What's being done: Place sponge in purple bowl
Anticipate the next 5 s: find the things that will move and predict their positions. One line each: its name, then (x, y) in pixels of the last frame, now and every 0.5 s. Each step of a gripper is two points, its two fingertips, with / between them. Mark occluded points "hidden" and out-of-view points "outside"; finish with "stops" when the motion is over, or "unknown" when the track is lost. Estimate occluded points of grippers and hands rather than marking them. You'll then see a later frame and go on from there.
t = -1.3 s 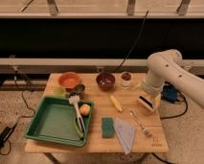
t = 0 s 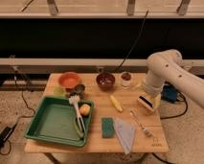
green and blue sponge: (108, 128) (108, 128) (108, 128) (108, 128) (108, 128) (108, 128) (108, 128) (108, 128) (109, 127) (110, 127) (113, 117)
robot's right gripper: (153, 110)/(133, 95) (152, 110)/(132, 95) (144, 117)/(122, 104) (135, 123)/(112, 114) (129, 126)/(107, 119) (125, 129)/(104, 123) (122, 130)/(101, 126) (119, 131)/(98, 127) (118, 131)/(98, 128) (114, 129)/(104, 128) (112, 120)/(111, 119)

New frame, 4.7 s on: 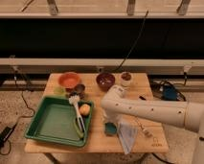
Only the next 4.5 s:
green and blue sponge: (111, 125) (114, 112) (113, 95) (112, 91) (111, 88) (109, 83) (108, 79) (106, 75) (104, 78) (103, 79)
robot's right gripper: (112, 127)/(107, 126) (114, 113)/(113, 112) (112, 96)/(110, 95) (111, 94)/(109, 93) (111, 90)/(110, 90) (105, 82)/(104, 82) (105, 81)/(98, 78) (112, 78)/(96, 71) (114, 78)/(97, 70) (114, 78)/(98, 70)

